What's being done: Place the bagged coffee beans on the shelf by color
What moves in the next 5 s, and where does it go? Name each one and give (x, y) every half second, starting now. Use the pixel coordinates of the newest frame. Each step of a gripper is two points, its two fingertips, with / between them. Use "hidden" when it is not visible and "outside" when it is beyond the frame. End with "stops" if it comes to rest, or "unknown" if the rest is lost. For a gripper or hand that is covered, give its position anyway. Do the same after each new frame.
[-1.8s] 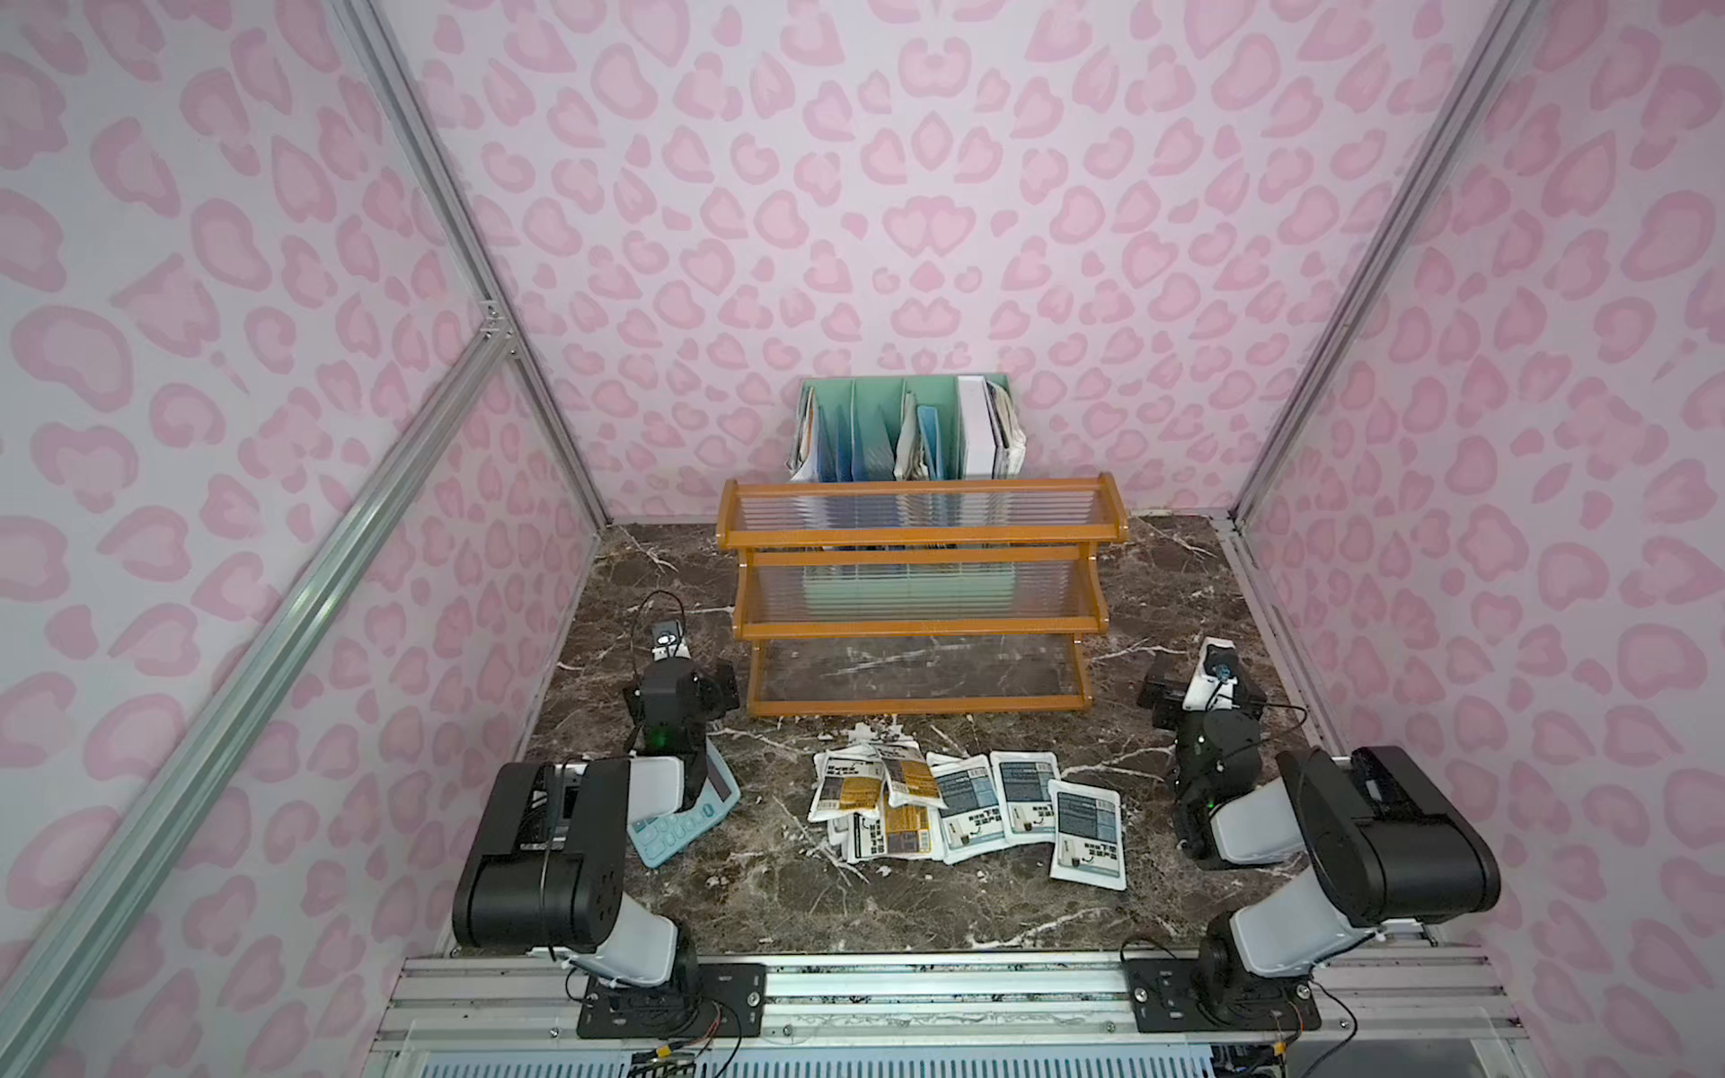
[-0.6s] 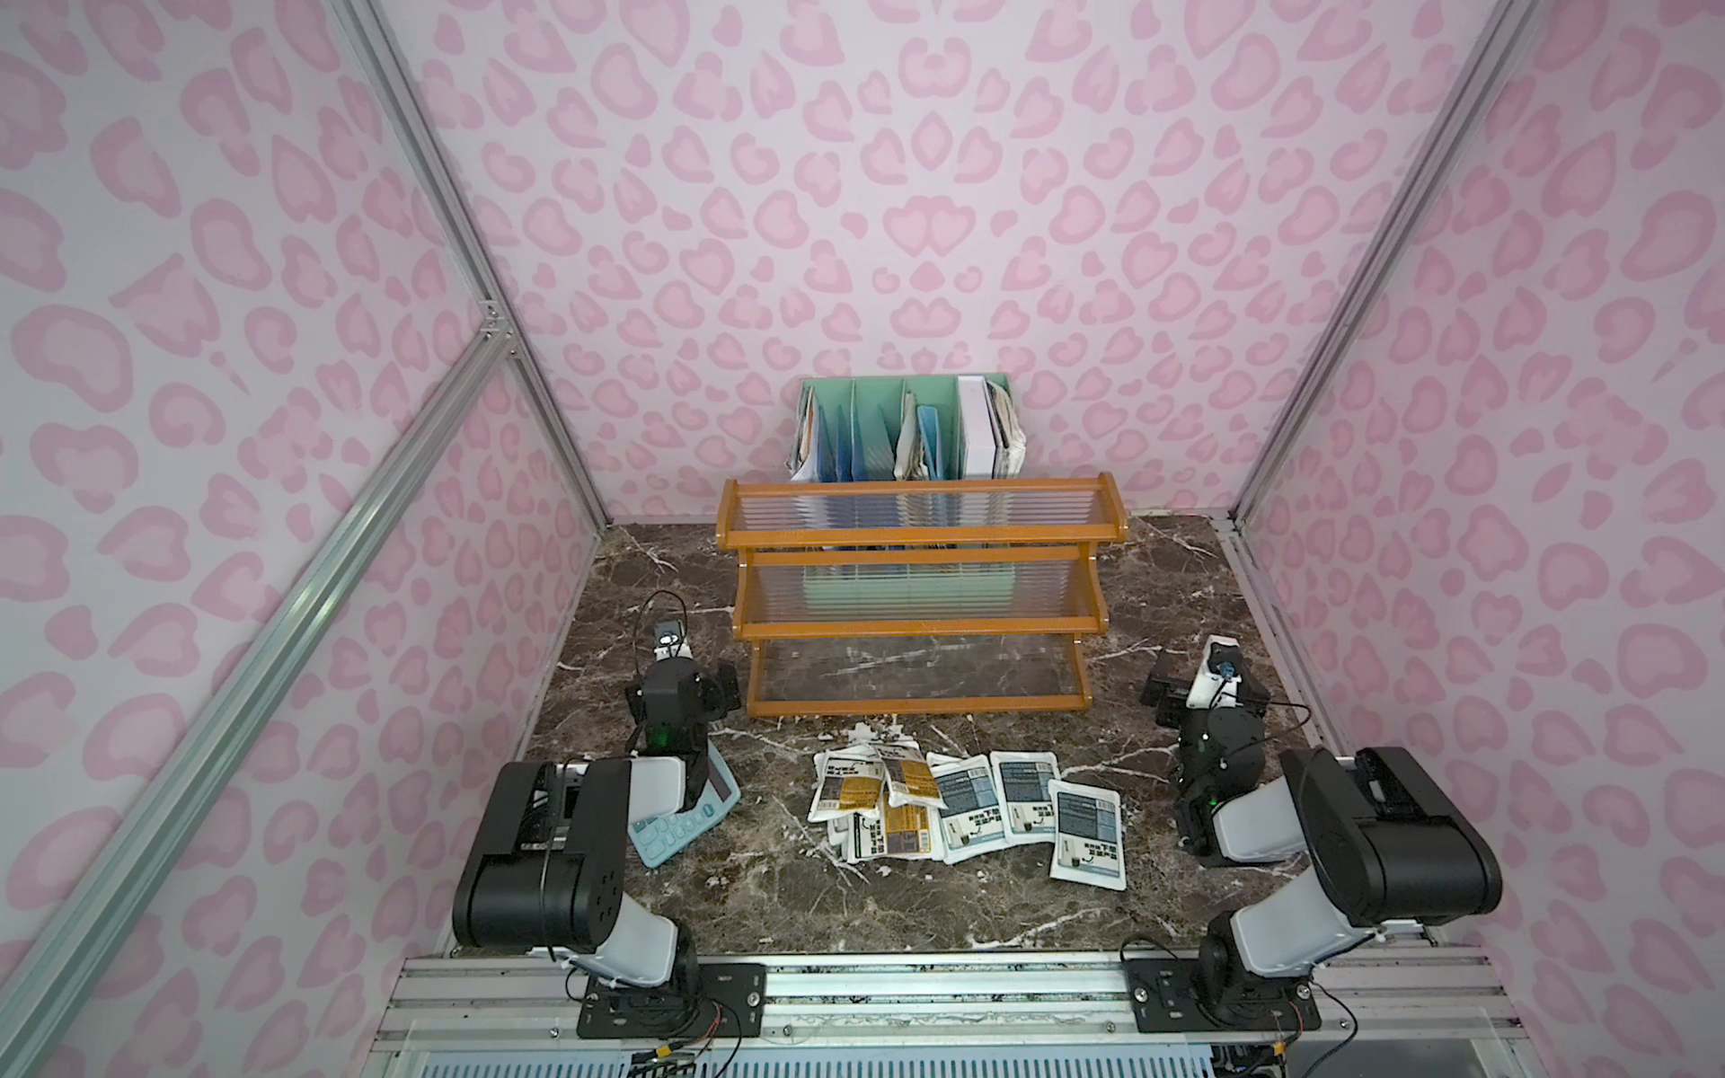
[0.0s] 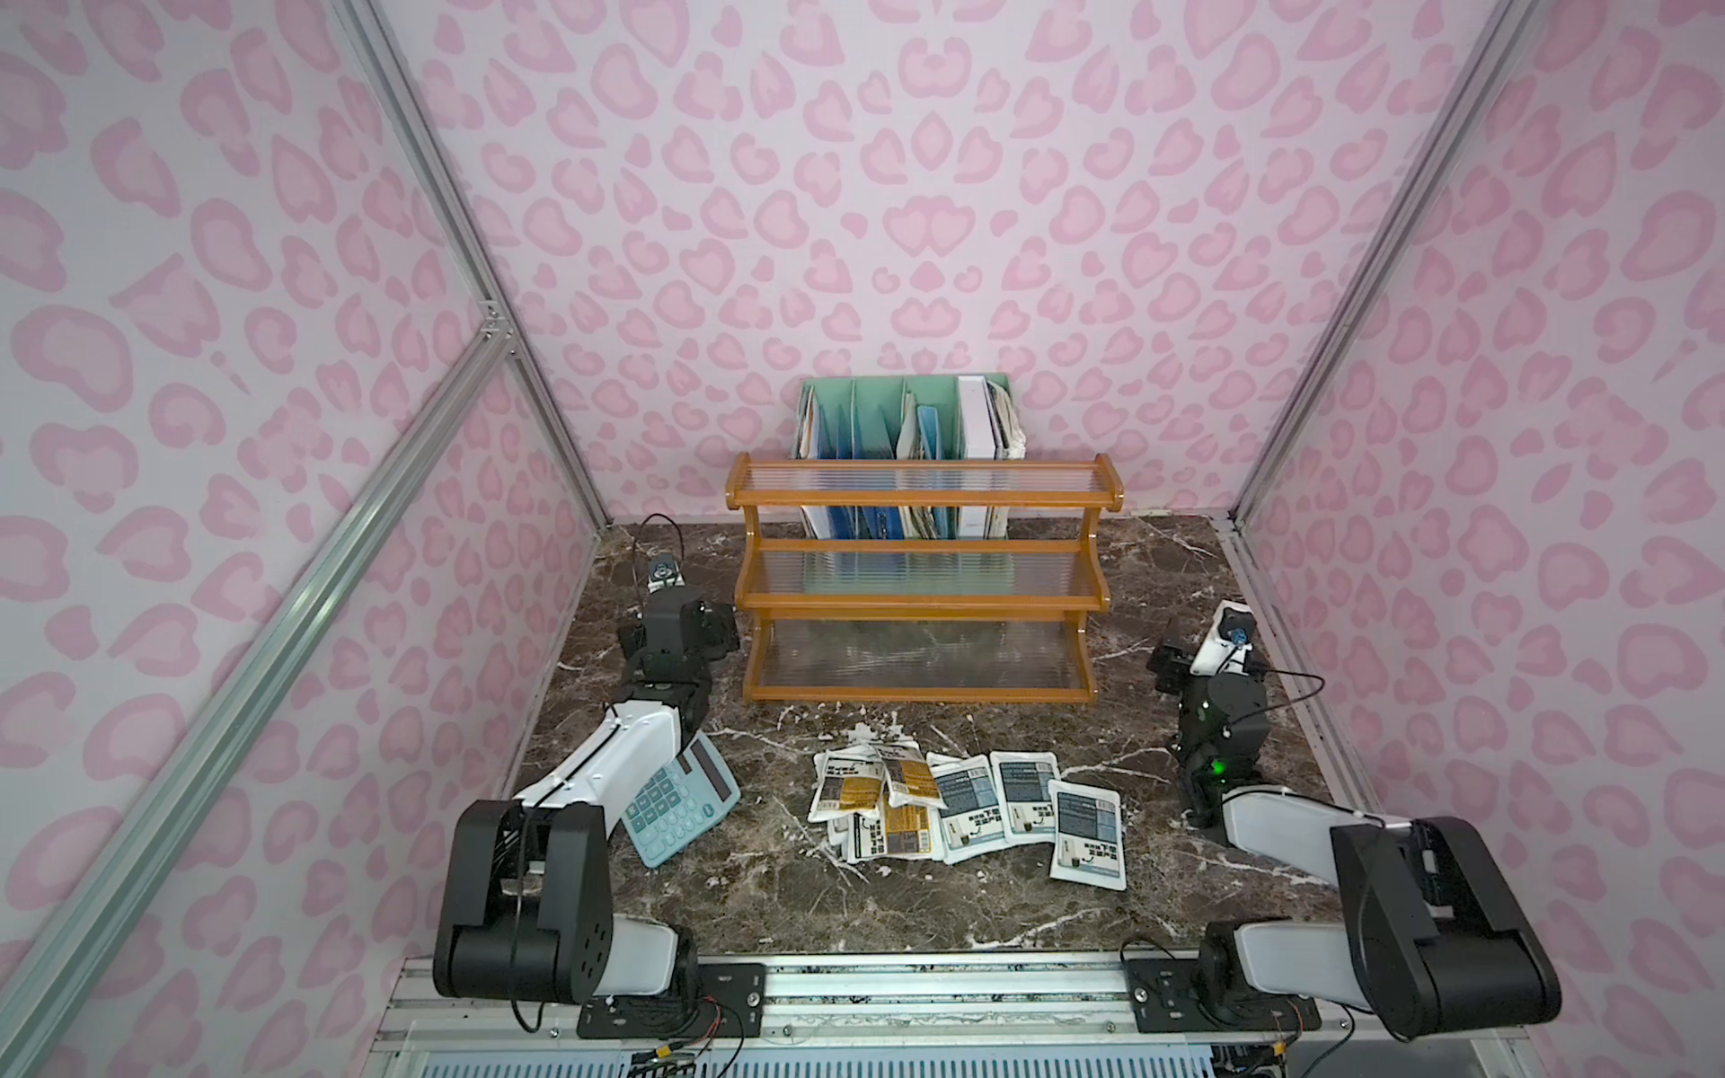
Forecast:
yellow-label coffee bag: (908, 776) (908, 776) (908, 776) (908, 776) (904, 770) (893, 756) (882, 742) (873, 726) (864, 708) (856, 691) (861, 680)
robot's left gripper: (647, 622)/(714, 608) (636, 706)/(703, 681) (700, 762)/(770, 737) (815, 796)/(876, 788) (869, 786)/(908, 779) (890, 798)/(905, 795) (882, 797)/(883, 797) (848, 775)/(849, 775) (849, 746)/(849, 746) (856, 735)/(856, 735) (823, 734)/(844, 731)
robot's right gripper: (1174, 618)/(1236, 633) (1110, 661)/(1161, 667) (1007, 748)/(1046, 735) (973, 802)/(993, 790) (952, 806)/(969, 796) (950, 805)/(967, 794) (952, 804)/(972, 790) (943, 767)/(957, 740) (913, 724)/(924, 693) (884, 726)/(891, 706) (889, 710)/(890, 708)

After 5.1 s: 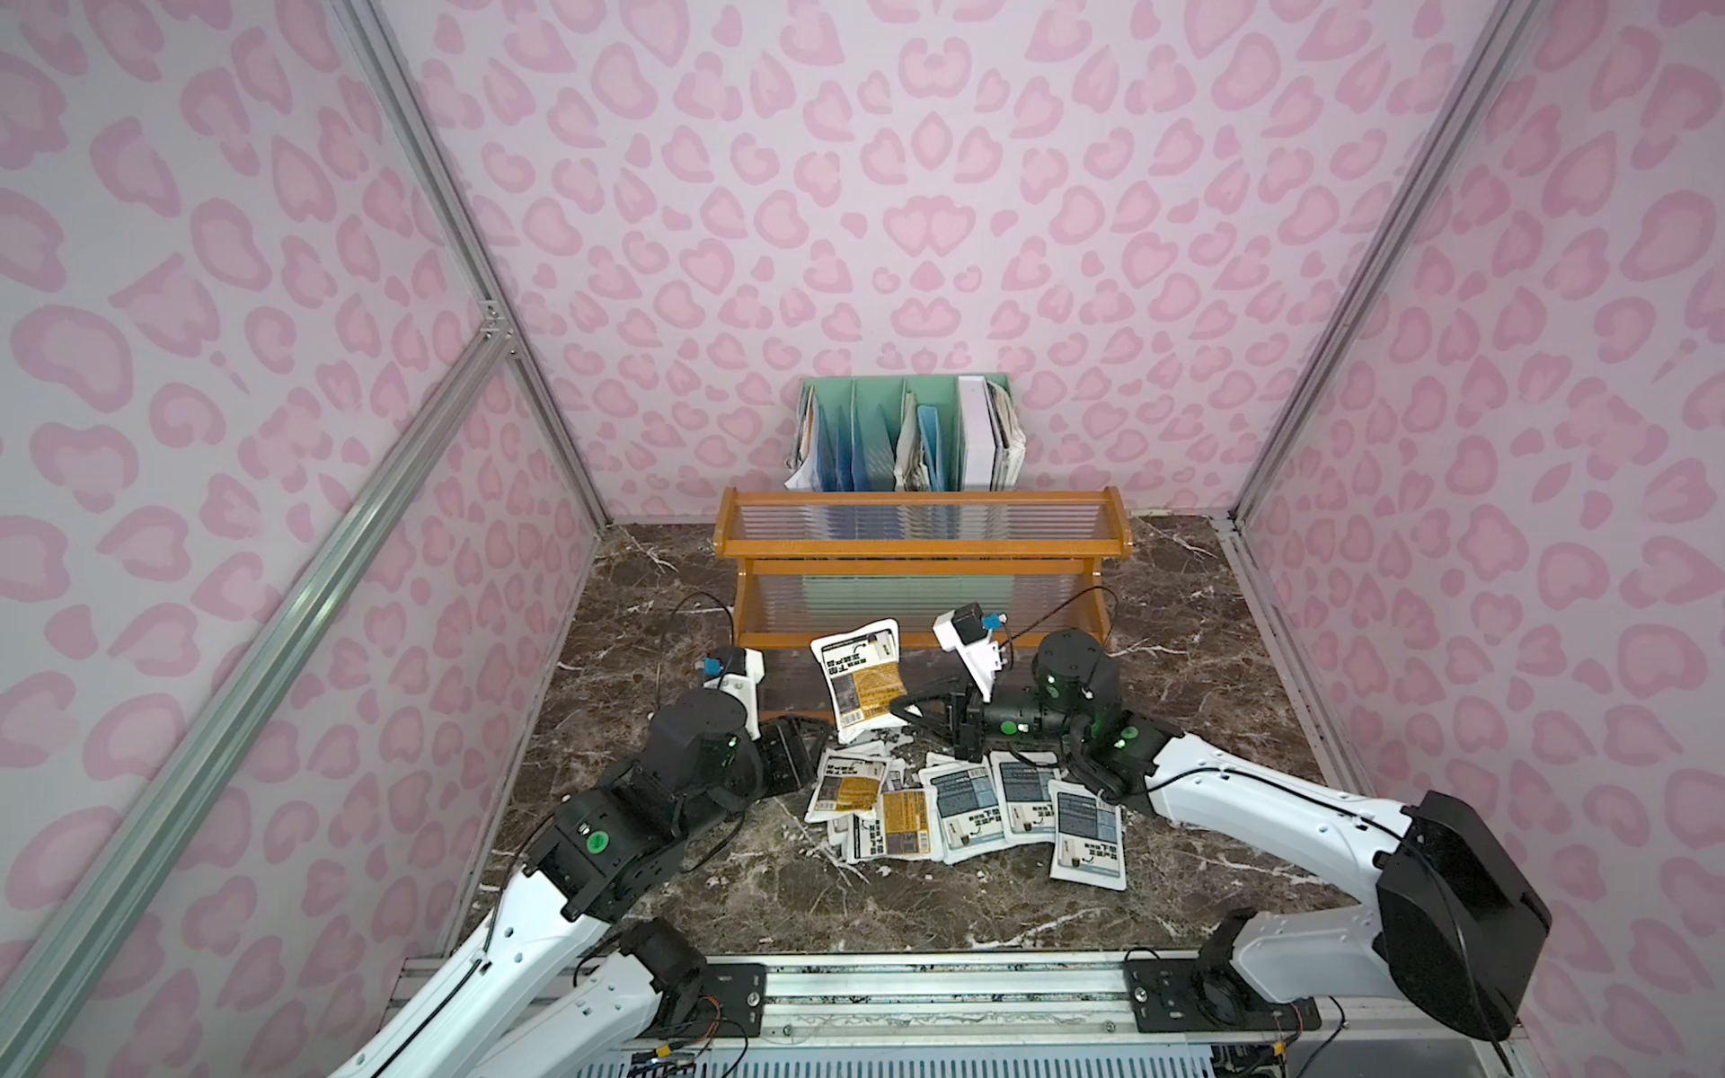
yellow-label coffee bag: (862, 679) (815, 540) (773, 495) (787, 492) stops
yellow-label coffee bag: (849, 784) (849, 784) (849, 784) (849, 784) (849, 784) (849, 784) (849, 784) (849, 784) (849, 784) (857, 778) (842, 733)
robot's left gripper: (805, 733)/(830, 727) (725, 762)/(750, 752) (734, 761)/(759, 751) (726, 772)/(751, 762) (725, 774)/(750, 763) (723, 777)/(751, 766) (780, 801)/(809, 793) (797, 820)/(839, 804) (811, 828)/(841, 812) (828, 812)/(829, 811) (817, 765)/(817, 765)
robot's right gripper: (891, 706)/(892, 704) (839, 554)/(841, 551) (792, 522)/(794, 521) (803, 514)/(806, 513) (792, 519)/(814, 512) (858, 553)/(896, 537) (919, 749)/(946, 729) (907, 780)/(931, 760) (903, 779)/(926, 759) (908, 785)/(930, 765) (909, 769)/(930, 744)

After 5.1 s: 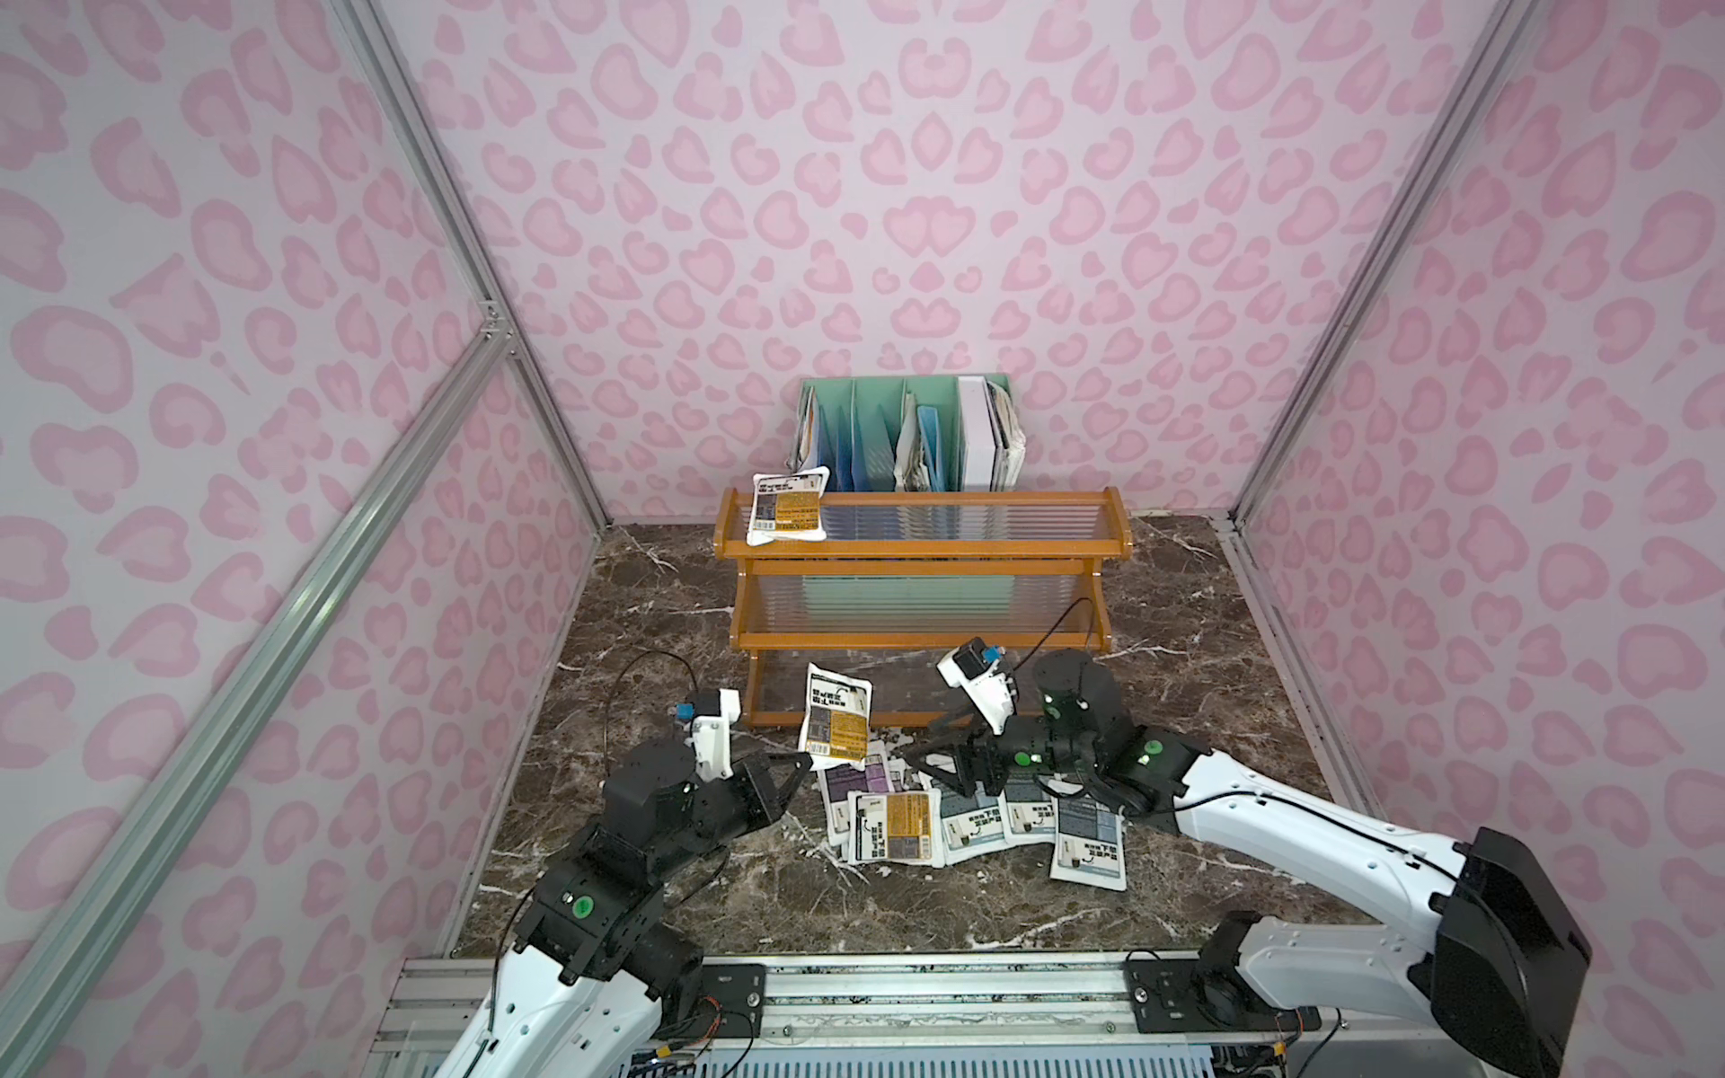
yellow-label coffee bag: (836, 717) (838, 663) (838, 653) (840, 641) (858, 606) (882, 555) (906, 504) stops
robot's left gripper: (811, 760)/(811, 759) (818, 707)/(818, 707) (817, 698)/(817, 698) (819, 693)/(819, 693) (779, 698)/(789, 690) (762, 743)/(779, 735) (760, 753)/(777, 745) (757, 755)/(775, 747) (758, 758)/(777, 749) (794, 792)/(820, 783) (848, 826)/(866, 823)
robot's right gripper: (909, 757)/(929, 729) (898, 712)/(909, 686) (873, 683)/(878, 663) (860, 671)/(860, 665) (880, 661)/(881, 659) (925, 511)/(926, 510) (924, 529)/(925, 528) (933, 531)/(941, 531) (933, 537)/(967, 528) (949, 724)/(979, 702) (944, 811)/(968, 793)

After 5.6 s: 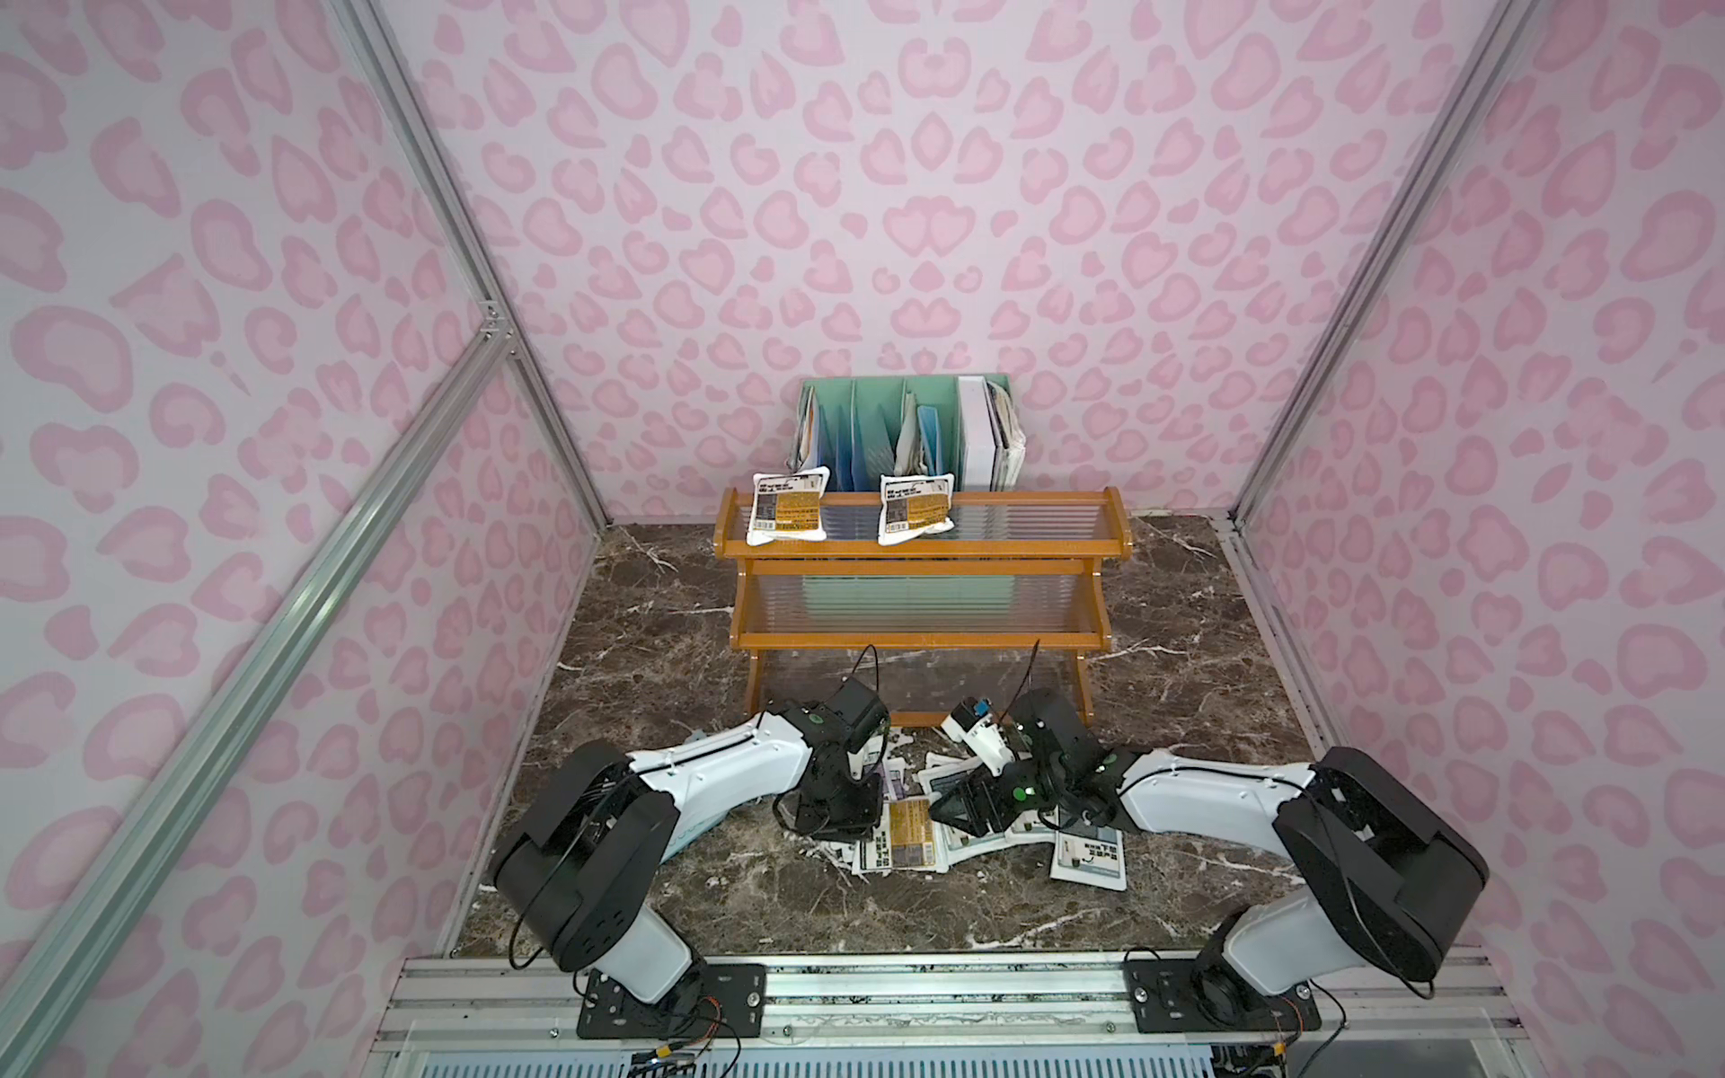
yellow-label coffee bag: (903, 835) (903, 835) (899, 840) (918, 747) (955, 628) (1042, 507) (1054, 488) (1046, 499) stops
robot's left gripper: (857, 845)/(869, 844) (857, 840)/(870, 840) (852, 830)/(867, 830) (802, 777)/(827, 773) (769, 777)/(794, 769) (767, 780)/(793, 772) (764, 781)/(791, 771) (757, 787)/(788, 775) (758, 789)/(792, 776) (789, 808)/(832, 795) (815, 824)/(851, 809)
robot's right gripper: (932, 812)/(954, 793) (917, 808)/(934, 788) (921, 835)/(923, 833) (940, 819)/(941, 818) (1001, 610)/(1001, 609) (1086, 491)/(1087, 491) (1079, 500)/(1079, 501) (1054, 511)/(1070, 515) (1072, 527)/(1111, 528) (962, 745)/(984, 733) (914, 788)/(929, 776)

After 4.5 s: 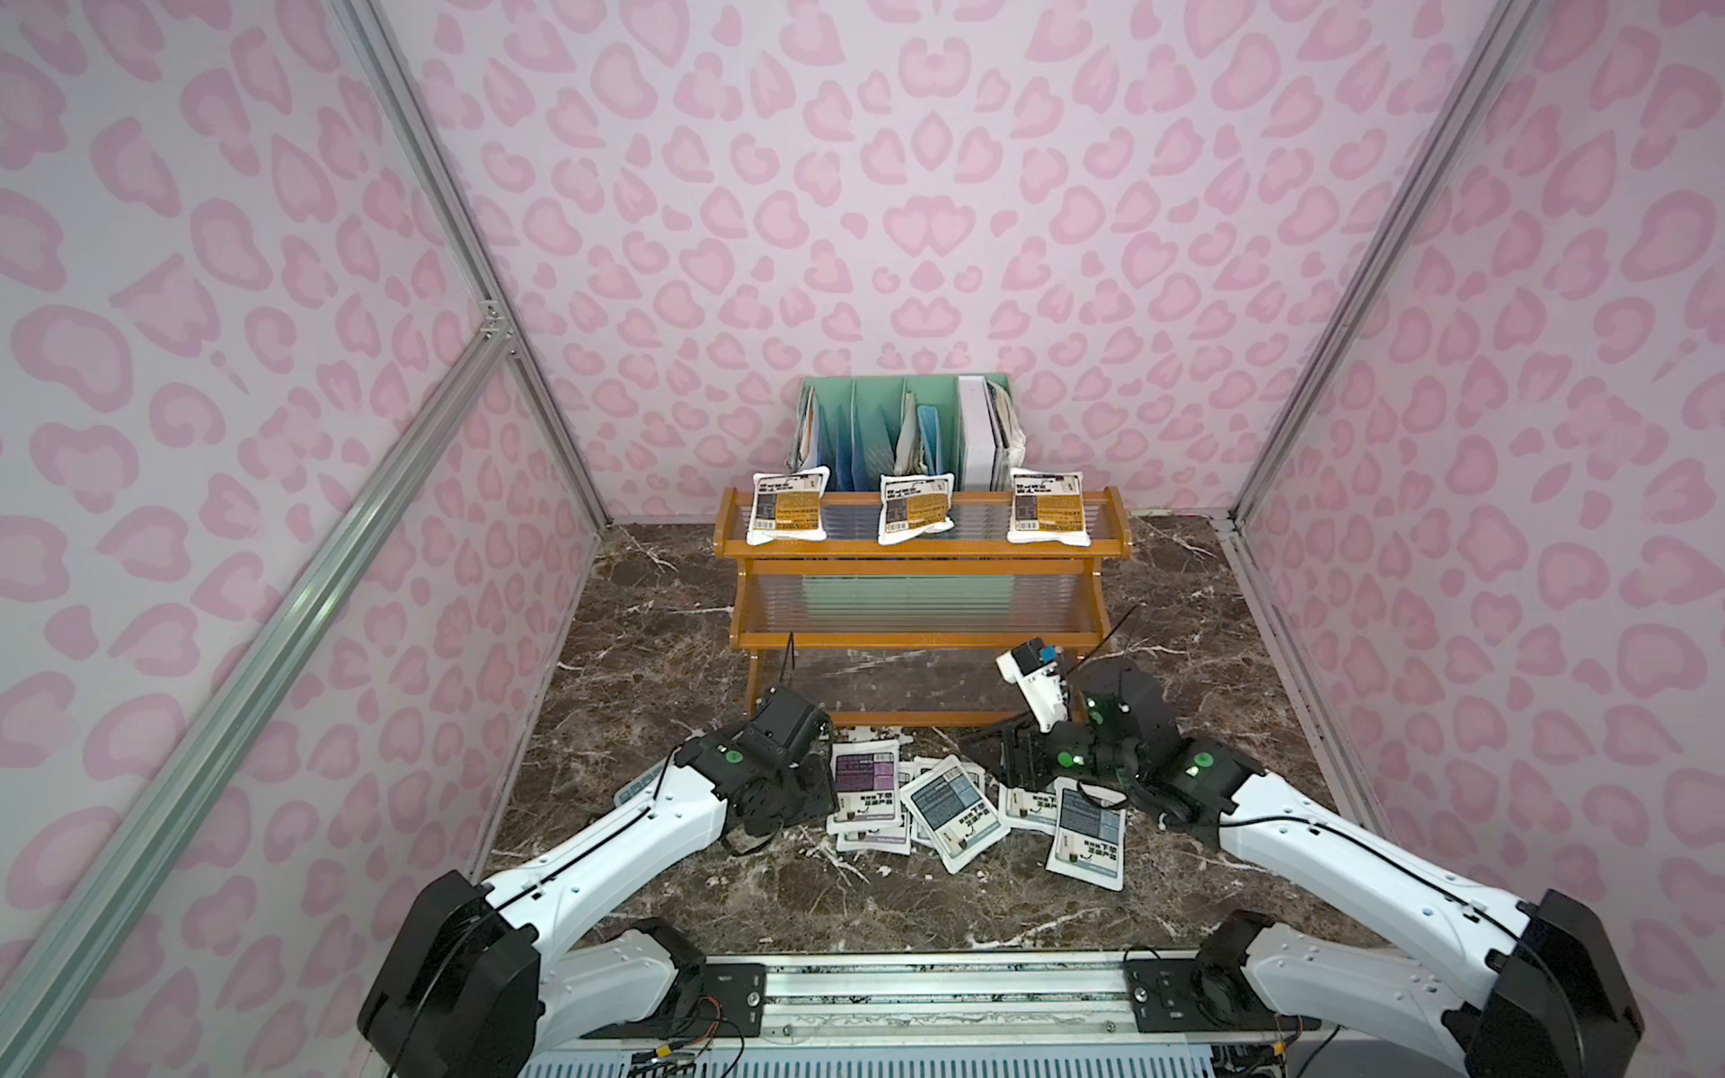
purple-label coffee bag: (862, 787) (862, 787) (865, 782) (852, 776) (844, 773) (844, 768) (838, 760) (837, 718) (812, 620) stops
robot's left gripper: (789, 808)/(832, 795) (815, 824)/(851, 809) (836, 816)/(860, 805) (834, 803)/(835, 803) (827, 801)/(829, 800) (833, 800)/(834, 800) (829, 793)/(830, 793) (739, 806)/(778, 780) (702, 824)/(743, 794) stops
robot's right gripper: (962, 745)/(984, 733) (914, 788)/(929, 776) (892, 810)/(904, 799) (890, 810)/(902, 797) (888, 806)/(900, 791) (874, 797)/(888, 780) (868, 779)/(869, 778) (866, 738)/(867, 737) (833, 642)/(834, 641) (824, 622)/(825, 621) (828, 628)/(847, 619)

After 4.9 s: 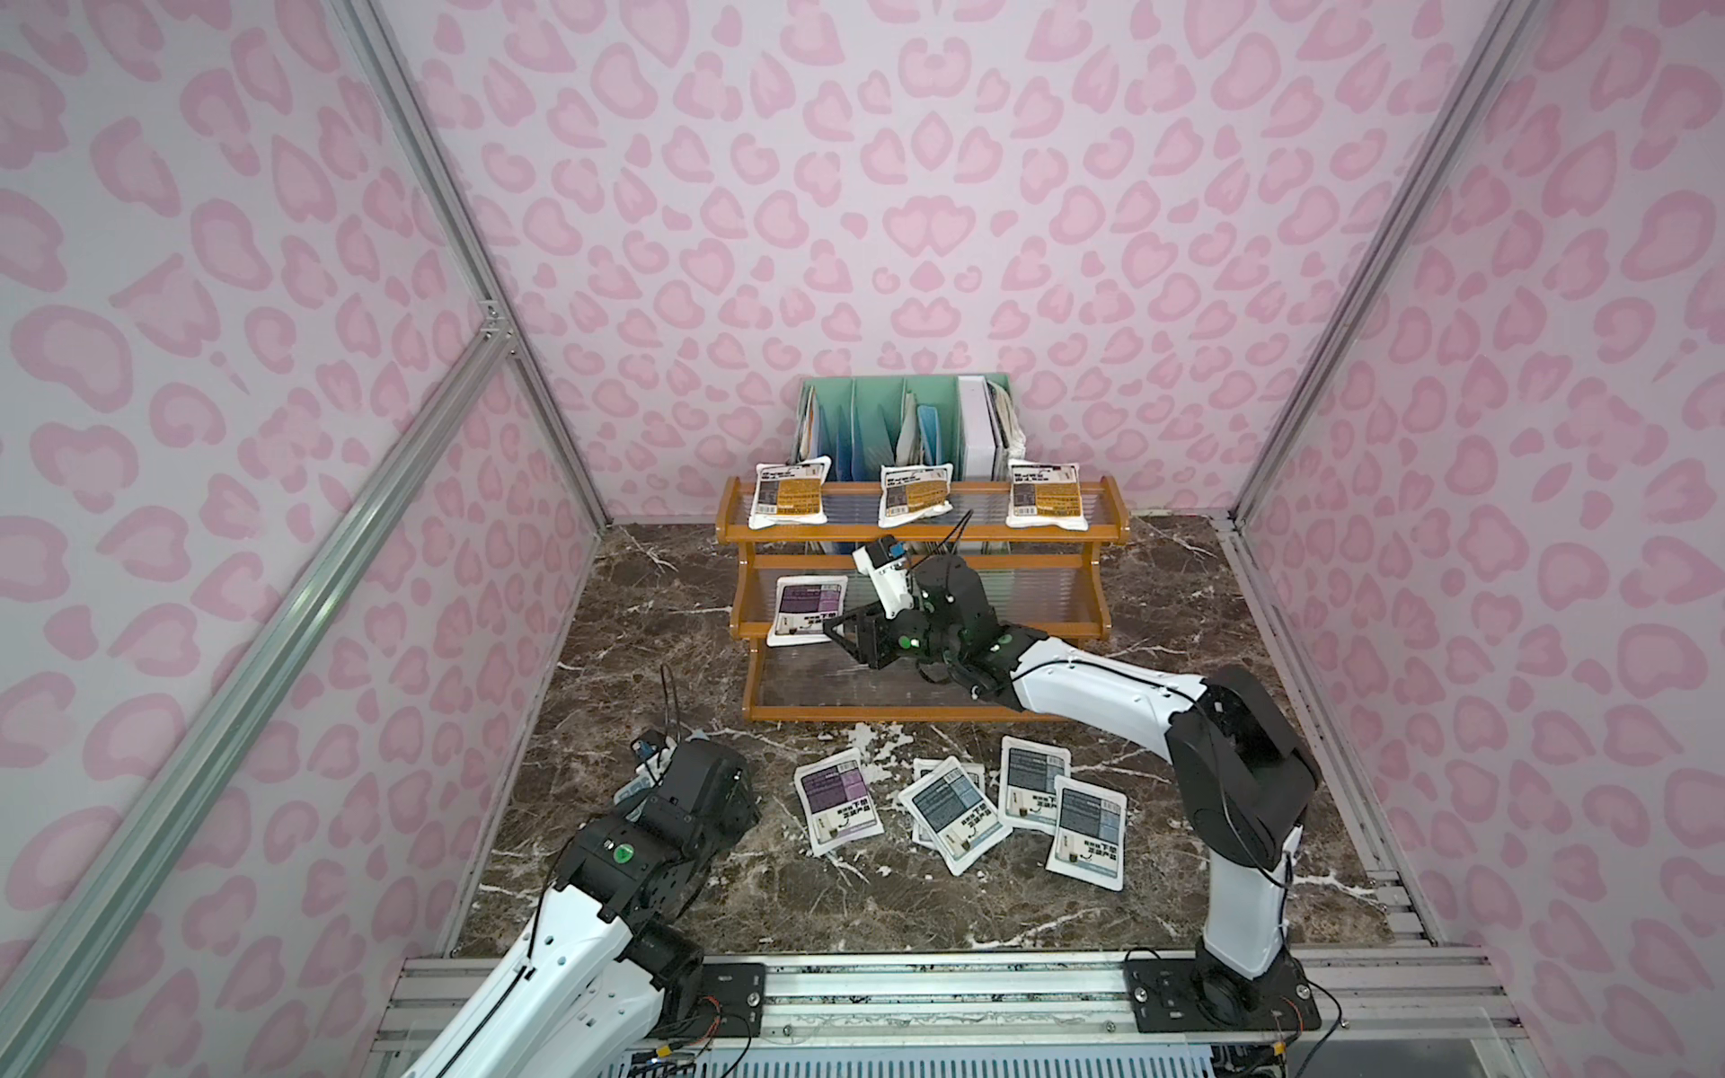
purple-label coffee bag: (838, 803) (838, 803) (838, 803) (847, 799) (862, 790) (852, 765) (857, 728) (868, 717) (905, 637) (924, 604) (930, 612)
robot's left gripper: (701, 824)/(743, 794) (704, 820)/(748, 792) (768, 832)/(807, 810) (807, 830)/(836, 815) (840, 815)/(841, 815) (839, 789)/(839, 789) (847, 756)/(847, 756) (822, 759)/(841, 749) (771, 785)/(799, 766) stops
robot's right gripper: (825, 624)/(842, 617) (865, 657)/(892, 642) (884, 789)/(902, 767) (870, 811)/(885, 793) (864, 813)/(878, 795) (903, 766)/(919, 749) (890, 757)/(900, 743) (898, 742)/(899, 741) (936, 659)/(938, 658) (944, 628)/(947, 627) (949, 664)/(976, 654)

